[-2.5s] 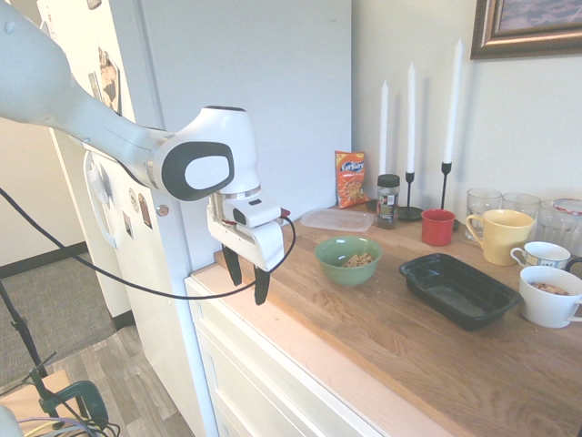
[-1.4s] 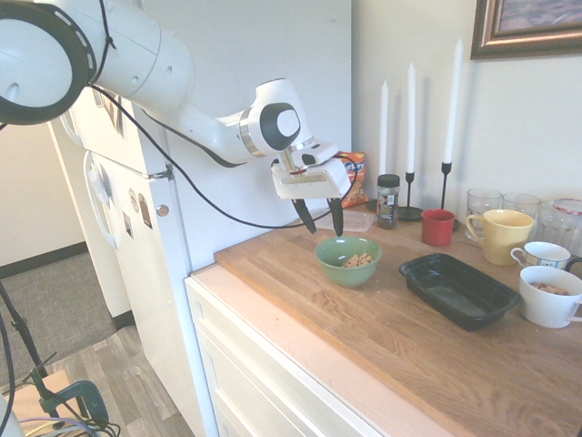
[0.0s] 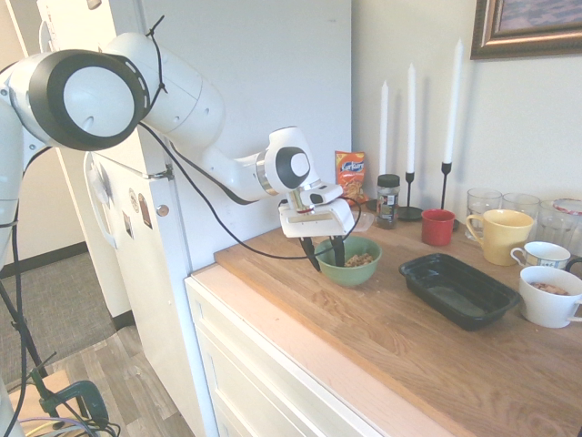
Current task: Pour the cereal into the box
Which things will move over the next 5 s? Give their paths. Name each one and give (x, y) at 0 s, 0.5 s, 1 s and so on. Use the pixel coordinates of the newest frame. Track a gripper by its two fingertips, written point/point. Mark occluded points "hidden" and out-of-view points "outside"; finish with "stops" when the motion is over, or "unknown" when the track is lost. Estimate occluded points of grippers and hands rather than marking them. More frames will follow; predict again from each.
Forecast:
green bowl: (348, 260) (350, 261) (355, 262) (359, 245) (361, 225) (397, 212) (429, 222) (433, 240) (434, 245) (436, 243) (438, 238)
ring-shaped cereal: (357, 263) (359, 264) (363, 265) (364, 252) (365, 235) (397, 223) (426, 232) (431, 248) (435, 256) (443, 271) (454, 288)
gripper: (344, 268)/(320, 267) (340, 271)/(326, 270) (339, 269)/(336, 269) (328, 257)/(325, 257) (336, 229)/(334, 228) (374, 209)/(371, 208) (405, 212)/(403, 210) (412, 220)/(409, 218) (419, 221)/(417, 218) (423, 219)/(422, 216) (426, 207)/(425, 204)

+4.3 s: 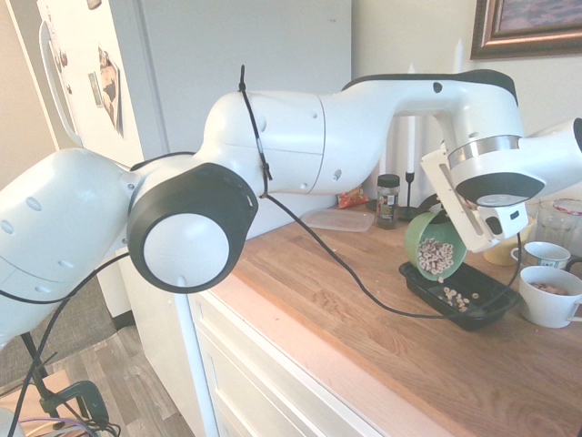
green bowl: (436, 245) (437, 239) (438, 236) (438, 232) (433, 221) (422, 200) (406, 196) (389, 207) (377, 220) (368, 228) (361, 234)
ring-shaped cereal: (438, 263) (451, 283) (458, 295) (460, 300) stops
gripper: (420, 220)/(418, 216) (425, 212)/(423, 209) (425, 208)/(424, 204) (426, 207)/(425, 204) (416, 199)/(413, 196) (397, 190)/(394, 189) (385, 193)/(382, 193) (368, 210)/(366, 210) (359, 224)/(357, 224) (348, 234)/(346, 235) (346, 240)/(343, 241)

